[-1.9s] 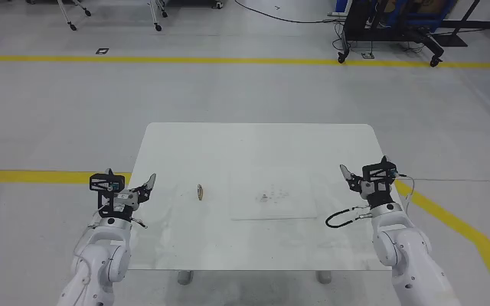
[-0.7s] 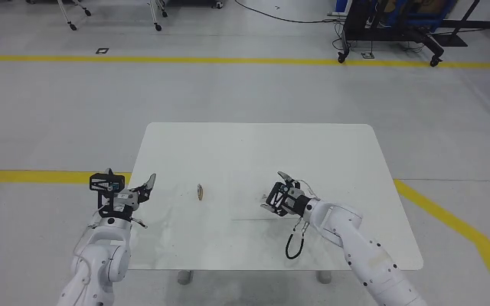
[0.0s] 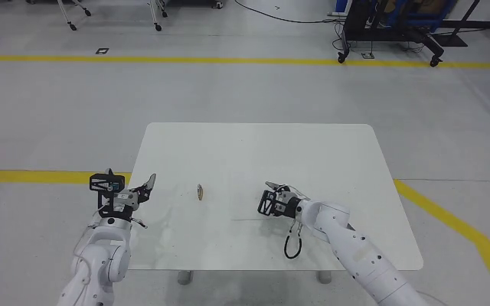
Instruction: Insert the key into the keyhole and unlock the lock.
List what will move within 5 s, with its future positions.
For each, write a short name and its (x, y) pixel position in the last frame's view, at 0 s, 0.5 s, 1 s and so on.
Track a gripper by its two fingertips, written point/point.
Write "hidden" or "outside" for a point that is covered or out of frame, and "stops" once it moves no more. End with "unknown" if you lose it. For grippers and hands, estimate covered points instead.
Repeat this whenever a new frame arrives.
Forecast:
small silver key: hidden hidden hidden hidden hidden hidden hidden (259, 170) (247, 171) (241, 174) (238, 176)
robot's left gripper: (110, 171)/(160, 176) (110, 171)/(160, 176) (110, 171)/(160, 176) (110, 171)/(160, 176) (110, 171)/(160, 176) (110, 171)/(160, 176) (168, 159)/(193, 165) (196, 170)/(204, 163) (220, 170)/(208, 167) (230, 174)/(227, 180) (234, 175)/(235, 178)
robot's right gripper: (260, 207)/(270, 180) (261, 203)/(266, 189) (263, 197)/(263, 197) (262, 198)/(262, 198) (263, 197)/(263, 196) (268, 181)/(268, 180) (264, 173)/(264, 172) (268, 168)/(268, 168) (254, 169)/(254, 169) (239, 173)/(239, 173) (236, 178)/(235, 178)

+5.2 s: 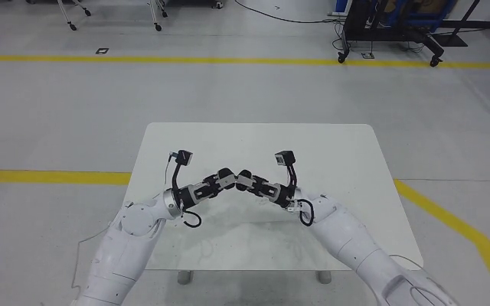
small silver key: (237, 177) (238, 178) (236, 178) (235, 177) (235, 177) (237, 178) (241, 188) (244, 195) (244, 195) (245, 195) (256, 189)
robot's left gripper: (235, 176)/(236, 178) (237, 178)/(237, 179) (237, 179)/(237, 179) (236, 177)/(236, 178) (236, 177)/(236, 178) (237, 179)/(237, 179) (246, 195)/(246, 196) (246, 195)/(246, 195) (246, 196)/(246, 196) (245, 195)/(245, 195) (237, 187)/(244, 198)
robot's right gripper: (237, 177)/(236, 177) (239, 174)/(239, 174) (238, 175)/(238, 175) (246, 180)/(237, 175) (253, 179)/(247, 172) (265, 194)/(262, 188) (255, 203)/(254, 196) (249, 198)/(249, 194) (246, 197)/(246, 194) (245, 196)/(245, 196) (254, 189)/(254, 189)

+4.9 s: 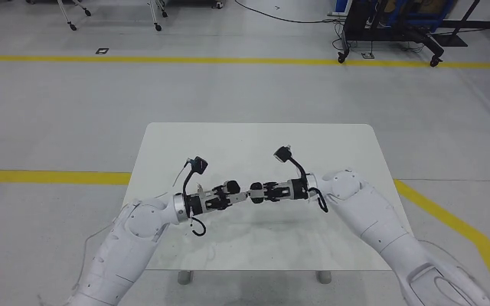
small silver key: (247, 194) (291, 170) (291, 170) (291, 170) (291, 170) (291, 170) (291, 170) (291, 170) (276, 164) (269, 157) (261, 152)
brass padlock: (200, 192) hidden (200, 192) (200, 192) (200, 192) (201, 192) (203, 193) (205, 186) (223, 182) (224, 174) (226, 163)
robot's left gripper: (239, 189)/(247, 198) (221, 172)/(236, 187) (185, 169)/(217, 194) (187, 181)/(214, 203) (196, 181)/(212, 192) (200, 185)/(209, 192) (202, 190)/(203, 190) (206, 179)/(207, 179) (223, 179)/(223, 179) (226, 161)/(226, 161) (231, 160)/(231, 160)
robot's right gripper: (249, 194)/(249, 194) (293, 172)/(293, 172) (293, 172)/(293, 172) (293, 172)/(293, 172) (293, 172)/(293, 172) (293, 172)/(293, 172) (293, 172)/(293, 172) (293, 172)/(293, 172) (278, 168)/(278, 168) (271, 156)/(271, 156) (260, 154)/(260, 154)

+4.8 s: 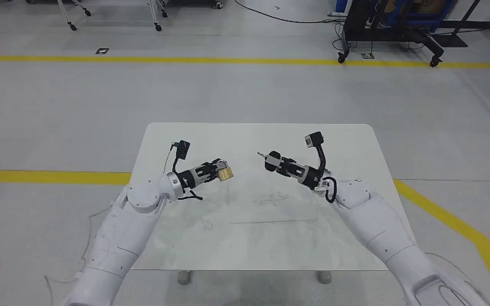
small silver key: (263, 155) (258, 147) (250, 152) (243, 161) (246, 163) (241, 163) (239, 159) stops
brass padlock: (224, 171) (229, 151) (229, 151) (229, 151) (227, 148) (228, 149) (229, 150) stops
robot's left gripper: (227, 164)/(227, 164) (233, 146)/(233, 145) (233, 145)/(233, 145) (233, 145)/(233, 145) (228, 141)/(228, 141) (231, 143)/(231, 142) stops
robot's right gripper: (265, 157)/(265, 157) (261, 149)/(261, 149) (253, 154)/(253, 154) (245, 163)/(245, 163) (247, 165)/(247, 166) (242, 165)/(242, 166) (239, 160)/(239, 160) (235, 161)/(235, 161) stops

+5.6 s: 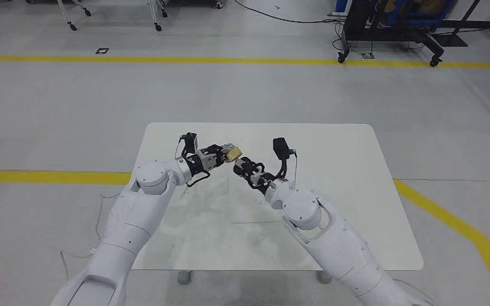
small silver key: (237, 158) (235, 158) (233, 156) (230, 154) (230, 152) (232, 152) (234, 151) (236, 151) (230, 158) (230, 163) (247, 181)
brass padlock: (232, 152) (231, 152) (229, 150) (226, 147) (226, 147) (228, 147) (229, 146) (230, 146) (228, 149) (228, 153) (242, 172)
robot's left gripper: (235, 148)/(235, 148) (234, 148)/(234, 148) (232, 145)/(232, 145) (229, 141)/(229, 140) (229, 141)/(229, 140) (229, 140)/(229, 140) (230, 141)/(230, 140) (230, 141)/(230, 140) (231, 142)/(231, 142) (235, 149)/(235, 148) (246, 168)/(246, 168)
robot's right gripper: (237, 161)/(237, 161) (234, 158)/(237, 163) (230, 151)/(247, 173) (240, 143)/(234, 170) (232, 149)/(229, 161) (229, 155)/(229, 156) (233, 152)/(233, 152) (237, 150)/(237, 151) (238, 145)/(230, 163) (294, 127)/(274, 160) (294, 128)/(274, 161)

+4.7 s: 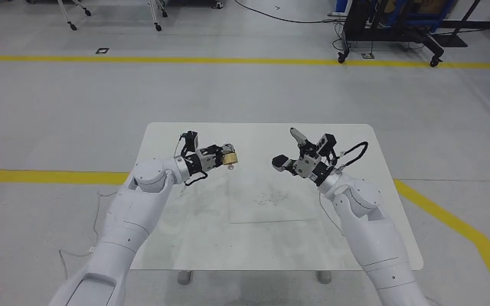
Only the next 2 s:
small silver key: (230, 164) (257, 192) (258, 197) stops
brass padlock: (229, 155) (251, 184) (249, 192) stops
robot's left gripper: (235, 149)/(235, 148) (249, 178)/(249, 178) (234, 191)/(255, 182) (206, 143)/(228, 133) (182, 126)/(206, 119)
robot's right gripper: (294, 128)/(274, 161) (294, 128)/(274, 161) (294, 128)/(274, 161) (294, 128)/(274, 161) (360, 107)/(320, 128)

